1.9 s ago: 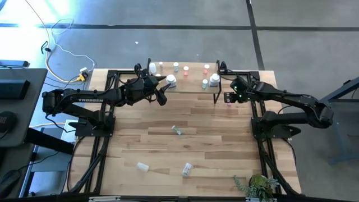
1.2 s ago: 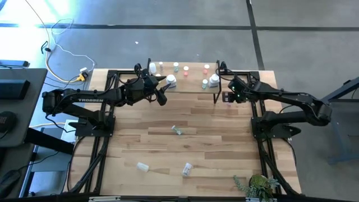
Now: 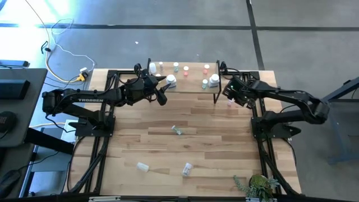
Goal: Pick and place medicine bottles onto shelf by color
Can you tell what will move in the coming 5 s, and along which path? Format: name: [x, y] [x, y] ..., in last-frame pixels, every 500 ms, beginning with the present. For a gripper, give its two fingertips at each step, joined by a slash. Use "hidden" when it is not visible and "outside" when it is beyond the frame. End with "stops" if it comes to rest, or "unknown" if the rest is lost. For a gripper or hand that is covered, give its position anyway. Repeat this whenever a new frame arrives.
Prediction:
robot's right gripper: [230, 99]/[235, 102] [230, 99]/[235, 102] [230, 100]/[235, 102] [231, 100]/[234, 101] [233, 92]/[236, 93] [237, 66]/[241, 66] [237, 39]/[241, 39] [221, 45]/[225, 44] [216, 58]/[219, 57] [213, 63]/[216, 62] [211, 65]/[214, 64]

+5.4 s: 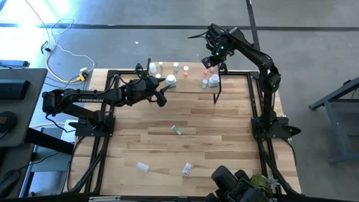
robot's left gripper: [166, 79]/[170, 85] [166, 79]/[170, 85] [166, 81]/[170, 87] [167, 96]/[170, 103] [158, 122]/[159, 130] [146, 148]/[144, 156] [143, 159]/[140, 167] [141, 162]/[138, 169] [141, 163]/[138, 170] [141, 162]/[139, 167] [152, 149]/[150, 153]
robot's right gripper: [212, 66]/[215, 65] [211, 66]/[215, 63] [212, 61]/[216, 59] [216, 57]/[220, 54] [217, 57]/[222, 54] [214, 71]/[218, 67] [209, 79]/[213, 75] [209, 82]/[213, 78] [208, 82]/[213, 78] [207, 87]/[211, 83] [204, 101]/[208, 98]

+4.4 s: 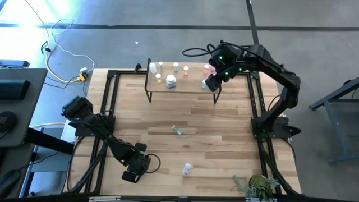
plain white medicine bottle: hidden hidden [170, 128] [180, 119] [188, 115] [190, 114] [191, 113] [190, 112] [190, 106] [191, 93] [196, 70]
robot's left gripper: [140, 163]/[138, 168] [148, 153]/[146, 158] [166, 129]/[164, 133] [179, 112]/[178, 115] [187, 108]/[185, 111] [188, 107]/[187, 110] [189, 105]/[188, 107] [188, 103]/[188, 107] [181, 97]/[183, 103] [175, 91]/[179, 97] [172, 75]/[179, 82]
robot's right gripper: [208, 84]/[212, 80] [205, 99]/[208, 95] [202, 106]/[204, 103] [198, 107]/[201, 104] [193, 113]/[196, 110] [190, 117]/[192, 115] [190, 117]/[193, 115] [189, 116]/[192, 115] [189, 113]/[191, 112] [189, 98]/[192, 97] [193, 73]/[196, 70]

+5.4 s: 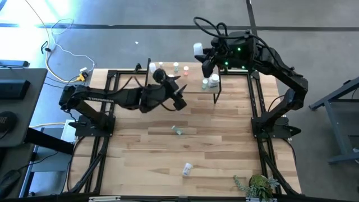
plain white medicine bottle: [199, 52] [201, 48] [201, 57] [196, 70] [194, 85] [189, 97] [184, 99] [184, 92] [185, 87] [184, 85] [182, 83]
robot's left gripper: [181, 77]/[187, 84] [182, 76]/[185, 84] [171, 66]/[175, 74] [156, 59]/[160, 67] [153, 63]/[156, 72] [153, 63]/[156, 72] [152, 65]/[156, 73] [150, 65]/[153, 73] stops
robot's right gripper: [195, 56]/[199, 52] [197, 50]/[201, 46] [199, 59]/[204, 54] [194, 72]/[199, 69] [190, 86]/[195, 83] [185, 99]/[190, 96] [182, 98]/[187, 96] [181, 92]/[186, 91] [182, 85]/[187, 84] [179, 83]/[184, 82] [179, 84]/[184, 82]

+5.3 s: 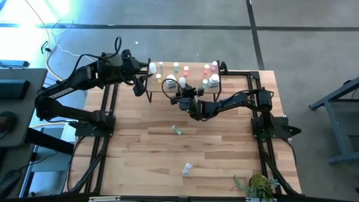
robot's left gripper: [149, 65]/[153, 74] [149, 65]/[153, 74] [149, 67]/[152, 76] [153, 83]/[155, 91] [155, 95]/[157, 102] [152, 107]/[154, 113] [152, 112]/[153, 119] [152, 113]/[153, 119] [144, 114]/[146, 120] stops
robot's right gripper: [178, 85]/[185, 83] [179, 88]/[186, 86] [175, 100]/[182, 96] [181, 104]/[187, 100] [182, 105]/[186, 100] [177, 102]/[181, 95] [174, 118]/[178, 113] [172, 126]/[176, 121] [171, 129]/[176, 124] [172, 130]/[177, 126] [175, 132]/[179, 128]

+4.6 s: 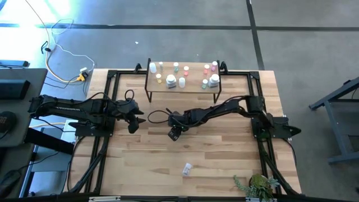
robot's left gripper: [144, 114]/[145, 120] [144, 114]/[145, 120] [144, 117]/[145, 124] [144, 119]/[145, 126] [150, 122]/[149, 129] [154, 113]/[151, 120] [153, 103]/[150, 110] [152, 99]/[149, 105] [151, 100]/[150, 103] [151, 100]/[150, 103] [155, 105]/[154, 108]
robot's right gripper: [173, 131]/[178, 127] [175, 131]/[178, 128] [172, 132]/[175, 130] [160, 125]/[162, 123] [150, 113]/[152, 111] [145, 106]/[147, 102] [143, 105]/[144, 102] [142, 101]/[143, 98] [142, 101]/[143, 97] [142, 101]/[144, 98] [151, 106]/[155, 99]

